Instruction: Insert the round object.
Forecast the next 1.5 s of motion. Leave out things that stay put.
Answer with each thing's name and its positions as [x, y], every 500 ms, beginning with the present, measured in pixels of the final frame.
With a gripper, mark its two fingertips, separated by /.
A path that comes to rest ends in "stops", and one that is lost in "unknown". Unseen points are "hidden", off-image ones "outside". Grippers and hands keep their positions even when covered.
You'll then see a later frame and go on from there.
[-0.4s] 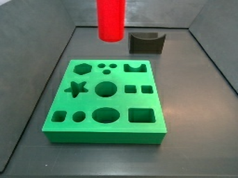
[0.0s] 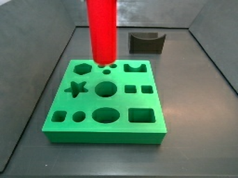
red cylinder: [103, 29] [106, 48] [103, 59] [108, 69]
gripper: outside [90, 40]/[122, 40] [87, 49]/[118, 50] [92, 62]/[122, 63]

